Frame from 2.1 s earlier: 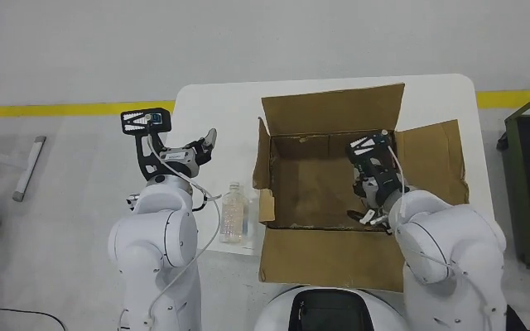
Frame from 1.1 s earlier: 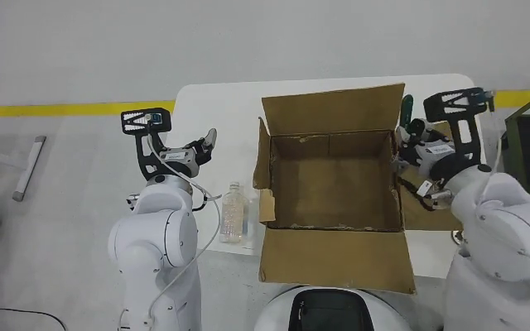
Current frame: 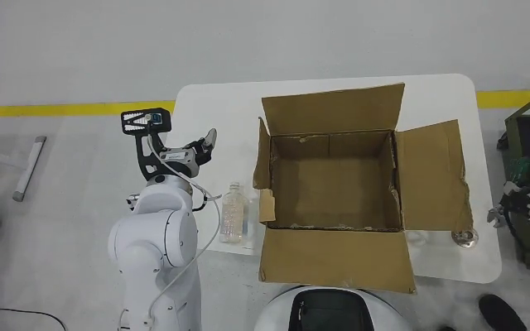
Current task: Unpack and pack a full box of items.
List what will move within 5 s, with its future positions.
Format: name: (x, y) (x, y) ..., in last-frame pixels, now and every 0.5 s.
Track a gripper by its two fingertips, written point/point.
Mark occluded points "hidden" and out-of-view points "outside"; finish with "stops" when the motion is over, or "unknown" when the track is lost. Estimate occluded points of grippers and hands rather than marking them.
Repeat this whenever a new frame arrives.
green-handled adjustable wrench: (509, 192) (465, 195) hidden hidden hidden hidden hidden hidden hidden hidden hidden
robot's left gripper: (153, 139)/(218, 132) (153, 139)/(218, 132) (153, 139)/(218, 132) (153, 139)/(218, 132) (153, 139)/(218, 132) (153, 139)/(218, 132) (153, 139)/(218, 132) (143, 140)/(210, 134) (174, 194)/(233, 193) (186, 207)/(242, 208) (192, 213)/(241, 224)
robot's right gripper: (510, 186)/(512, 186) (464, 190)/(466, 190) (445, 192)/(447, 193) (436, 185)/(459, 189) outside (516, 104)/(517, 104) (497, 84)/(498, 84) (497, 84)/(498, 84) (497, 84)/(498, 84) (498, 83)/(498, 83) outside

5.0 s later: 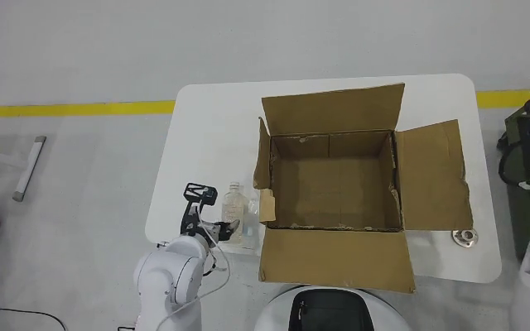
clear plastic bottle: (234, 213) (234, 213) (233, 213) (232, 212) (225, 197) (207, 160) (253, 149) (278, 146) (341, 165) (335, 184) (320, 183)
robot's left gripper: (192, 213)/(241, 224) (198, 214)/(244, 225) (203, 216)/(246, 223) (207, 215)/(247, 220) (217, 214)/(237, 217) (194, 168)/(218, 171) (234, 140)/(262, 148) (268, 152)/(295, 161) (325, 168)/(353, 180) (321, 188)/(347, 195) (306, 188)/(331, 191)
robot's right gripper: outside outside (516, 109)/(523, 117) (510, 114)/(517, 121) (511, 116)/(515, 121) (505, 117)/(509, 122) (503, 122)/(509, 127) (499, 125)/(505, 131) (497, 127)/(504, 133) (511, 131)/(516, 136) (503, 130)/(509, 134)

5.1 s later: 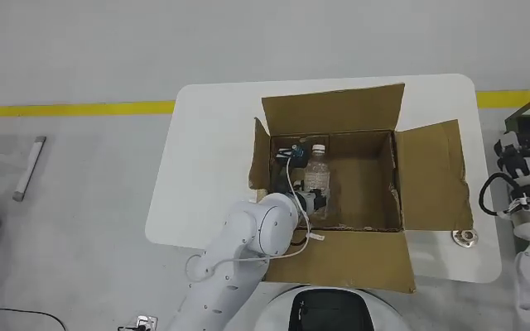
clear plastic bottle: (316, 183) (315, 187) (342, 190) (348, 192) stops
robot's left gripper: (304, 189)/(329, 192) (293, 190)/(336, 195) (295, 187)/(349, 196) (286, 170)/(345, 197) (253, 157)/(312, 177) (236, 152)/(295, 167) stops
robot's right gripper: (504, 130)/(510, 135) (497, 137)/(511, 147) (469, 175)/(517, 199) (462, 177)/(519, 203) (431, 180)/(494, 190) (429, 182)/(492, 192) (435, 178)/(482, 184) (438, 184)/(462, 188) (439, 186)/(453, 188) (445, 187)/(447, 187) (452, 178)/(452, 178)

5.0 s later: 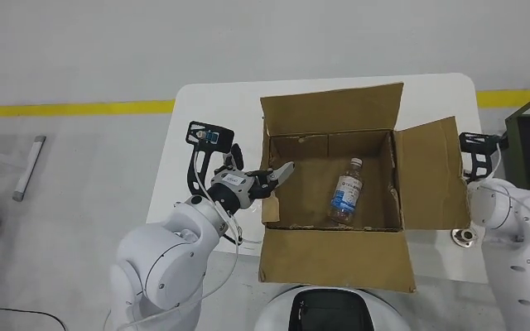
robot's right gripper: (452, 178)/(452, 178) (447, 185)/(463, 189) (433, 180)/(490, 195) (424, 172)/(480, 185) (427, 168)/(486, 179) (430, 173)/(482, 181) (433, 177)/(460, 180) (433, 184)/(458, 188) (432, 187)/(450, 189) (431, 187)/(448, 189) (440, 181)/(441, 181)

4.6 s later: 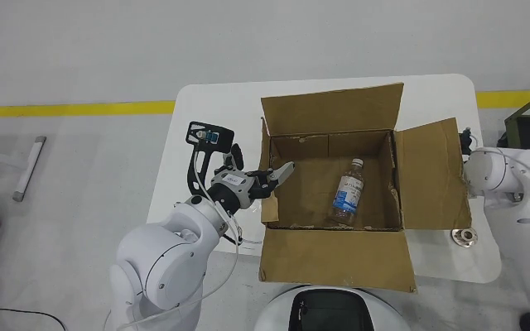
green-handled adjustable wrench: hidden hidden (476, 142) (469, 125) (451, 122) (402, 144) (352, 167) (332, 180) (319, 191) stops
robot's right gripper: (432, 187)/(446, 188) (443, 176)/(444, 176) (484, 132)/(485, 132) (460, 118)/(461, 118) (469, 106)/(470, 106) (449, 114)/(450, 114) (348, 155)/(349, 155) (329, 178)/(330, 178) (316, 181)/(357, 179) (317, 192)/(362, 183) (305, 196)/(349, 190)

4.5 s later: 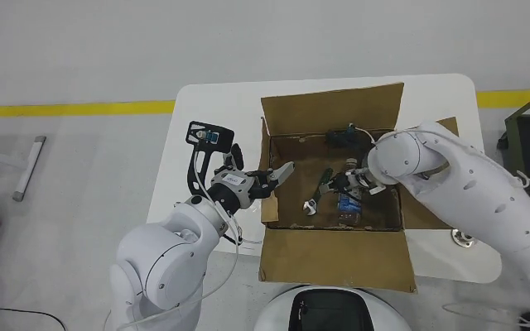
clear plastic bottle: (349, 194) (344, 193) (340, 193) (335, 192) stops
robot's right gripper: (317, 192)/(362, 183) (305, 196)/(349, 190) (303, 174)/(345, 175) (356, 150)/(396, 146) (478, 99)/outside (477, 155)/outside (469, 166)/outside (466, 197)/outside (450, 231)/(506, 229) (450, 229)/(491, 228) (451, 232)/(483, 231)

